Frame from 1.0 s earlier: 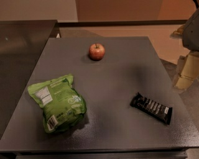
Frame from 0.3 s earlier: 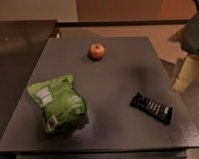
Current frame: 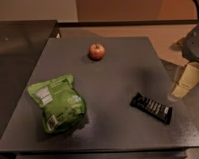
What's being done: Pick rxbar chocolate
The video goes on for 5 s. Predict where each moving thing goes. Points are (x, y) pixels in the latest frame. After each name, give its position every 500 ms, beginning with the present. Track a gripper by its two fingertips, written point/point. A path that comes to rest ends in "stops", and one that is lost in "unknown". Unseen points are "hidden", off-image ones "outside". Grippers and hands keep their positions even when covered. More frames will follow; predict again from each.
black chocolate RXBAR: (152, 108) (152, 108) (152, 108) (152, 108) (152, 108) (152, 108) (152, 108) (152, 108) (152, 108) (153, 106) (154, 101)
robot gripper: (172, 98)/(170, 48) (165, 109)/(167, 59) (156, 120)/(160, 69) (150, 124)/(155, 75) (148, 128)/(154, 80) (149, 128)/(156, 80) (149, 124)/(155, 86) (148, 113)/(152, 95) (149, 109)/(151, 99) (150, 106)/(151, 98) (150, 99)/(150, 95)

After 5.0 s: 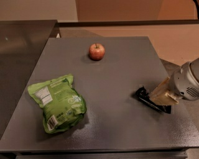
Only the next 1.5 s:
black chocolate RXBAR: (154, 101) (151, 93) (148, 82) (146, 74)
robot gripper: (150, 99)/(150, 95) (147, 91)/(147, 88) (145, 80)/(144, 77) (143, 72)/(143, 69)

